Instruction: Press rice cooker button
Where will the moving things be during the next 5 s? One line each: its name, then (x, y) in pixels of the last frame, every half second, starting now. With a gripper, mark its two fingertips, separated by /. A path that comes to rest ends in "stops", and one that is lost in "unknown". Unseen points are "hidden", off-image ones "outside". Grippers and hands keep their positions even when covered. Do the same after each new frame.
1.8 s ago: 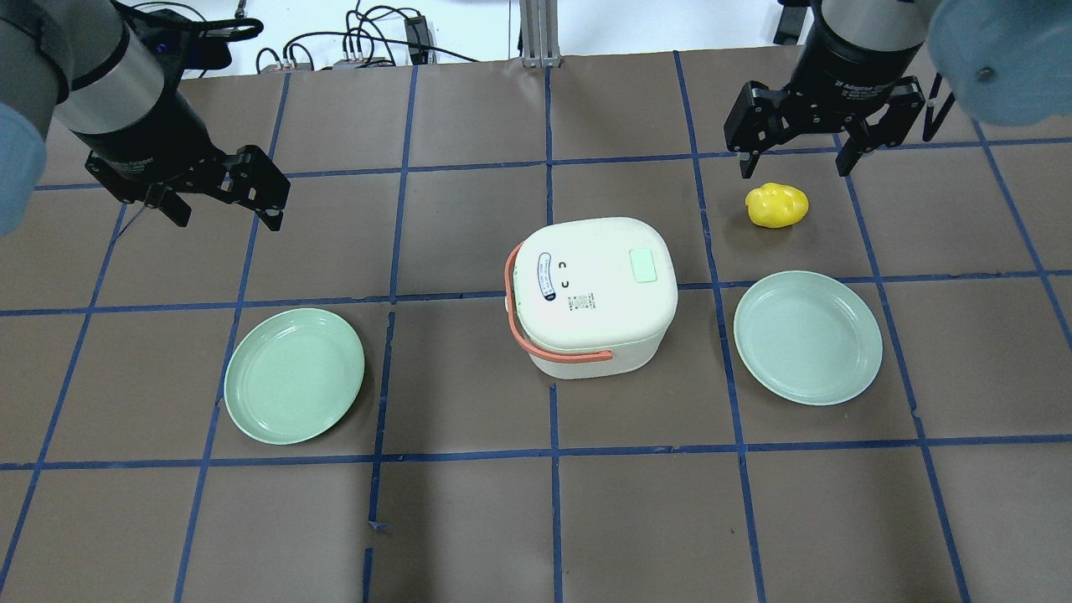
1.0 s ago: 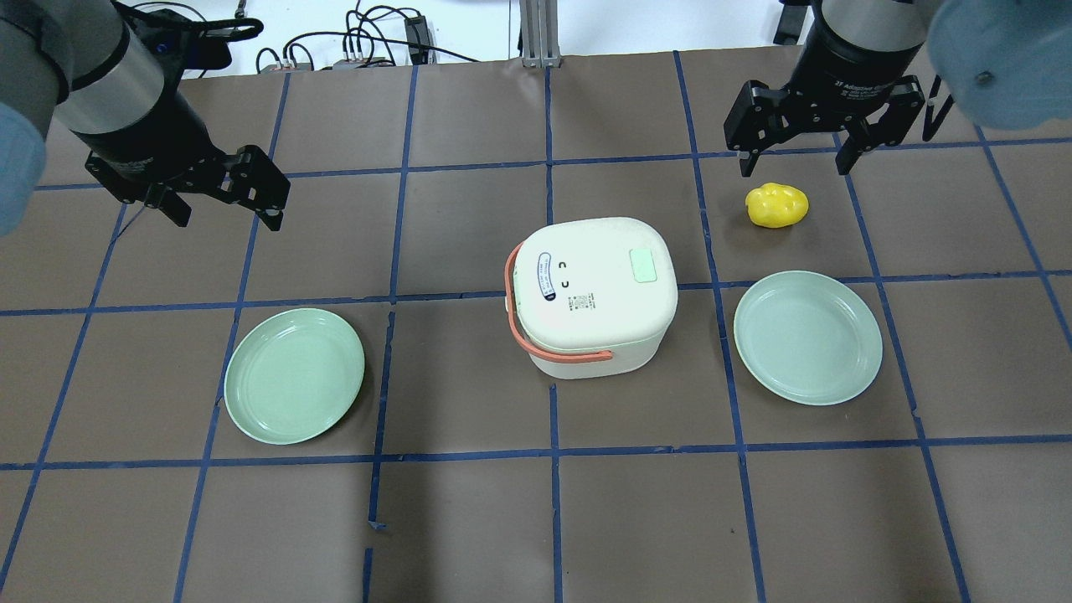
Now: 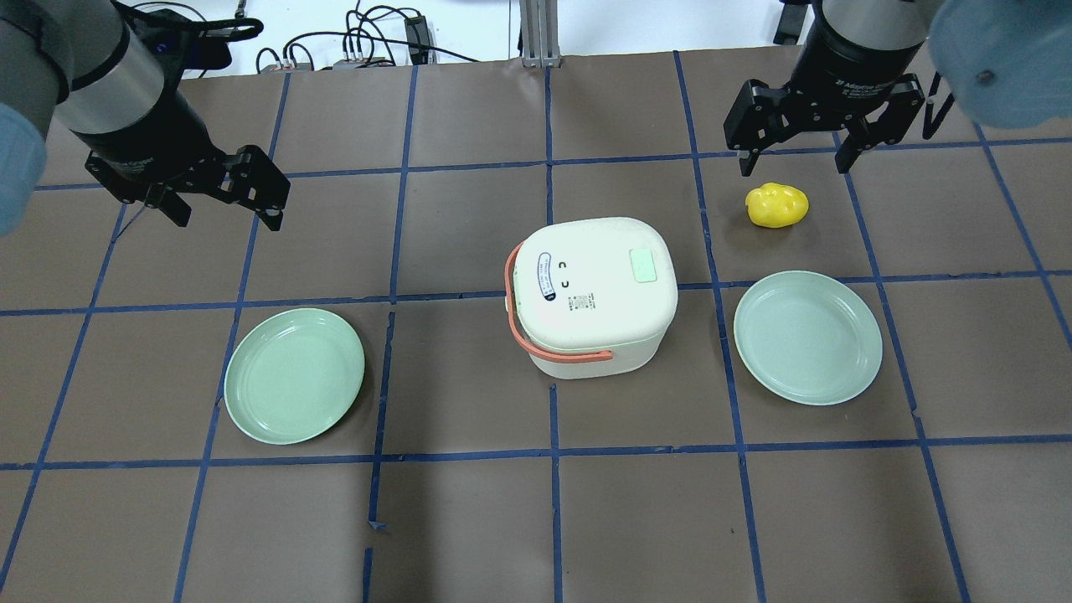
robot's right gripper: (748, 167)/(836, 165) (737, 169)/(823, 169) (730, 176)/(807, 184) (702, 226)/(717, 227) (673, 244)/(677, 244) (664, 249)/(668, 249) (662, 250)/(665, 249) (652, 252)/(655, 252) (649, 257)/(652, 257) stops

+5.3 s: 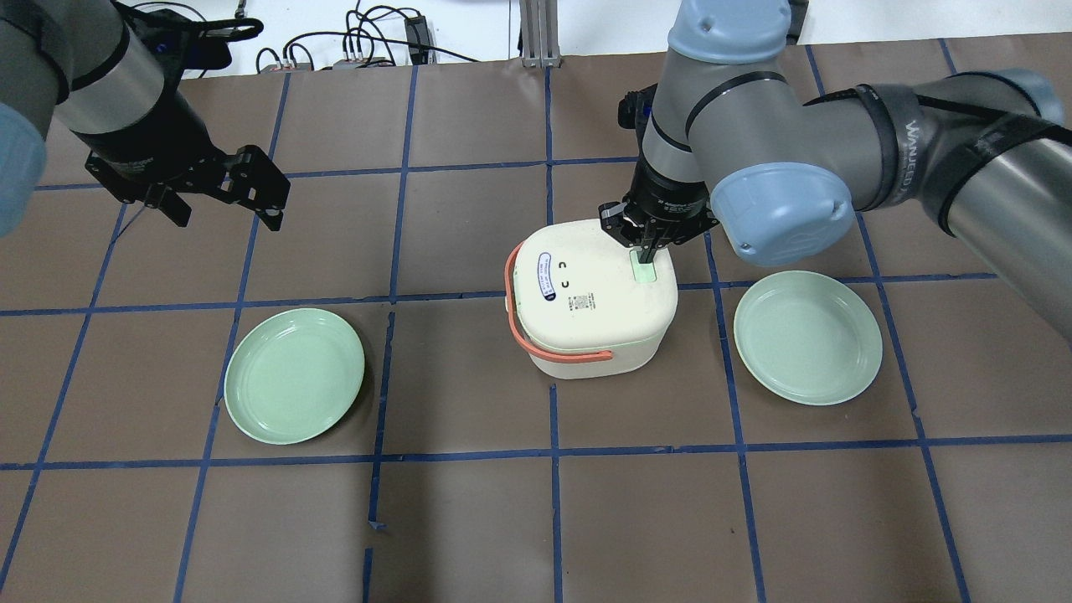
white rice cooker lid: (595, 281) (595, 281) (594, 279) (588, 261) (528, 246) stops
robot's right gripper: (644, 254)/(648, 254) (644, 258)/(648, 257) (641, 247)/(653, 246) (649, 189)/(698, 190) (695, 137)/(778, 136) (763, 132)/(853, 128) (758, 135)/(847, 132) (745, 130)/(834, 131) (748, 131)/(837, 131) stops

